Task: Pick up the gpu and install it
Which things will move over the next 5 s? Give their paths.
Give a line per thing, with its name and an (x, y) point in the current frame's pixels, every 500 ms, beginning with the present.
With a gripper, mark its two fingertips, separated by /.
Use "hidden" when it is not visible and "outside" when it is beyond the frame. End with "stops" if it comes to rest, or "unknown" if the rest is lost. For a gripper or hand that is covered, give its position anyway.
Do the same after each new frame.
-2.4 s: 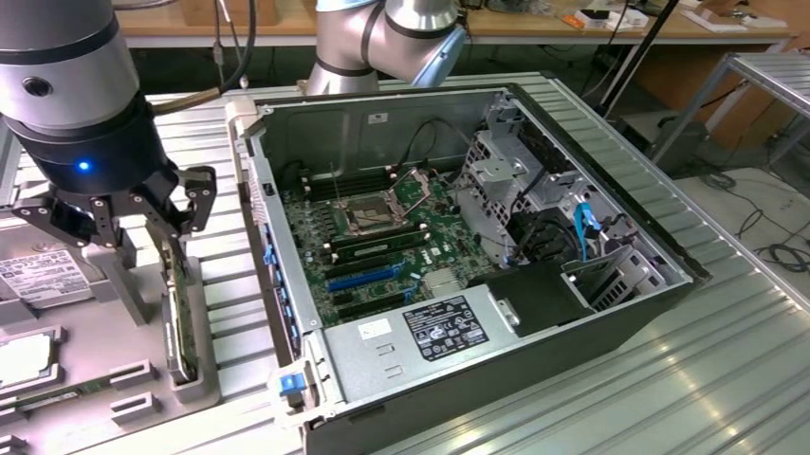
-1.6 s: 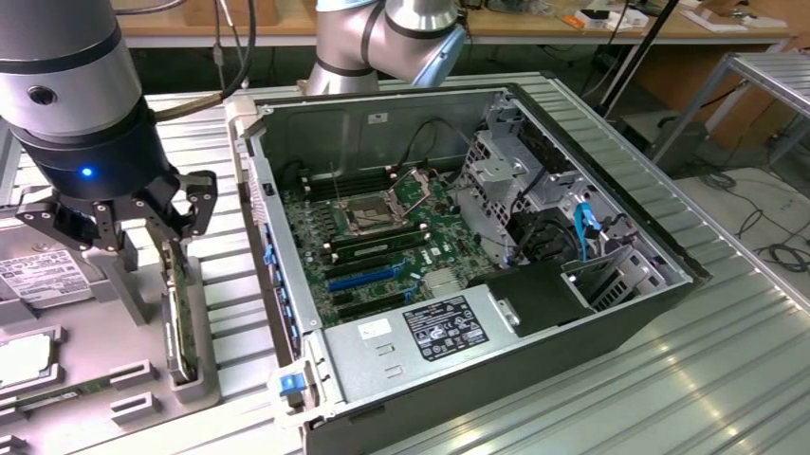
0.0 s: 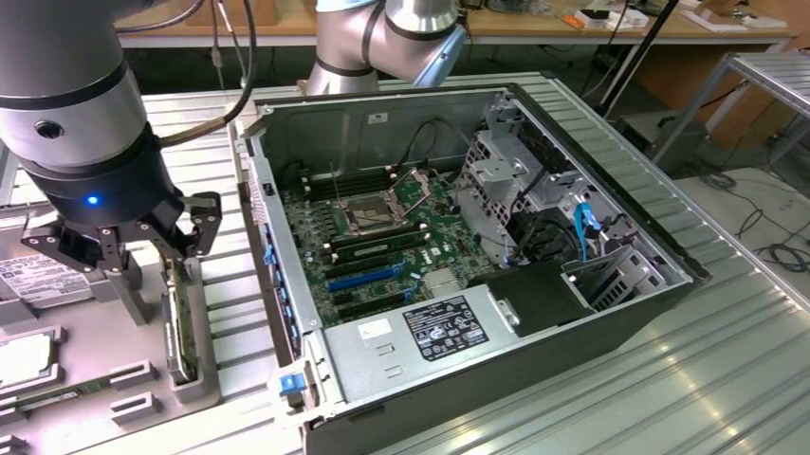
gripper: (184, 274)/(139, 281) (185, 282)/(140, 290) (186, 290)/(141, 298) (188, 299)/(142, 307) (189, 305)/(144, 313) (190, 314)/(147, 322) (192, 319)/(149, 328) stops

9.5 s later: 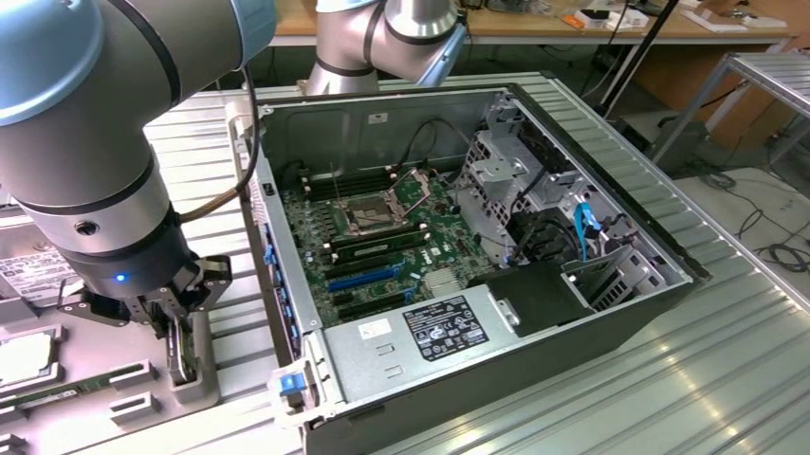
green graphics card: (180, 317) (178, 315) (175, 312) (173, 309) (171, 306) (169, 303) (168, 301) (168, 301) (168, 301) (166, 298) (164, 294)
gripper: (186, 326)/(167, 330) (185, 325)/(166, 328) (183, 320)/(164, 324) (181, 316)/(162, 320) (179, 310)/(159, 314) (177, 306)/(157, 309) (176, 303)/(156, 307) (176, 303)/(156, 307) (176, 303)/(156, 307) (175, 302)/(155, 306) (173, 296)/(152, 300)

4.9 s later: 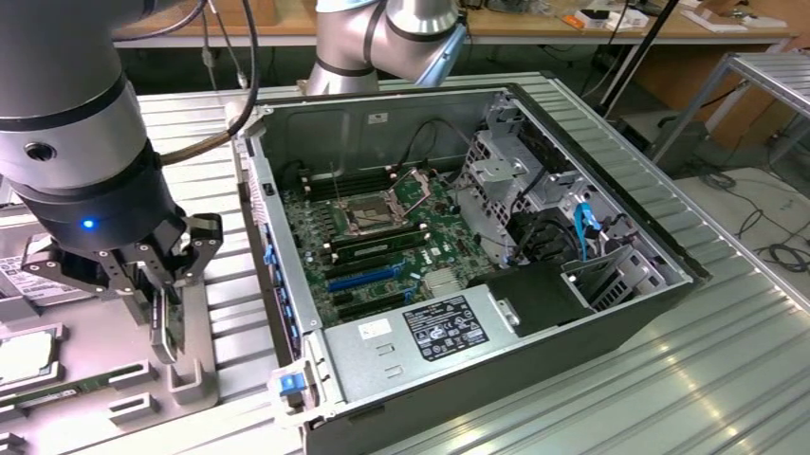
green graphics card: (165, 294) (162, 291) (158, 283) (156, 278) (153, 274) (150, 268) (148, 262) (145, 256) (141, 247) (137, 239) (133, 233)
gripper: (173, 297)/(152, 301) (171, 292)/(149, 296) (168, 286)/(146, 289) (164, 278)/(142, 282) (162, 273)/(139, 277) (159, 265)/(135, 269) (156, 259)/(132, 263) (154, 254)/(130, 258) (151, 247)/(126, 251) (145, 234)/(119, 237) (141, 224)/(114, 228)

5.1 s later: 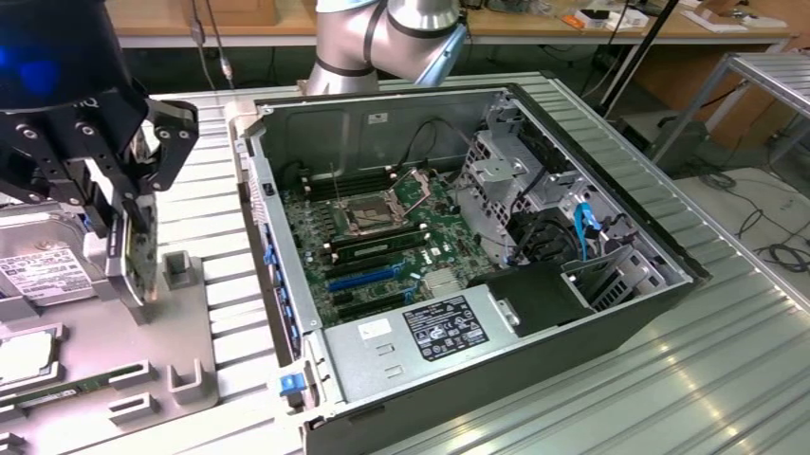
green graphics card: (132, 231) (128, 225) (127, 221) (125, 218) (121, 212) (119, 208) (119, 207) (119, 207) (128, 206) (137, 204) (146, 203)
gripper: (140, 223)/(114, 226) (137, 216)/(110, 219) (134, 209)/(106, 212) (132, 204)/(104, 207) (129, 197)/(100, 200) (127, 193)/(98, 196) (126, 189)/(96, 192) (126, 189)/(96, 191) (126, 189)/(96, 191) (133, 188)/(103, 190) (153, 185)/(124, 188)

